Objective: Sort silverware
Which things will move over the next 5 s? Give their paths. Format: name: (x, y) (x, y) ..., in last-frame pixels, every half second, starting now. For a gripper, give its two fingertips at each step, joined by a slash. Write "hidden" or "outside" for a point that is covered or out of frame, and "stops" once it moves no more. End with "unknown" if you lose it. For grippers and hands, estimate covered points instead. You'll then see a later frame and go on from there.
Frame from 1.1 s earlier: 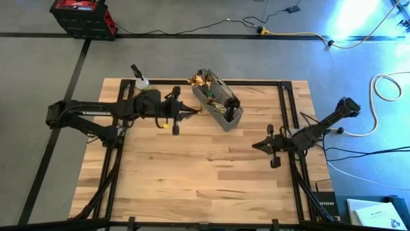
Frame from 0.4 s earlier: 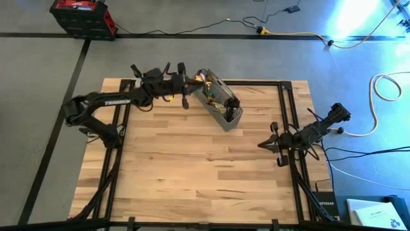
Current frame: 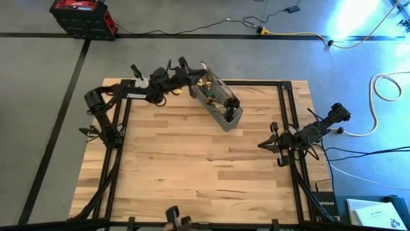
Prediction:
gold spoon: (205, 71) (212, 77) (215, 84) (218, 96) stops
robot's left gripper: (206, 71)/(206, 71) (213, 78)/(213, 78) (211, 77)/(212, 80) (211, 72)/(213, 79) (205, 91)/(202, 99) (183, 119)/(182, 129) (172, 126)/(170, 135) (172, 131)/(170, 140) (167, 134)/(166, 141) (162, 132)/(161, 138) (161, 130)/(161, 136)

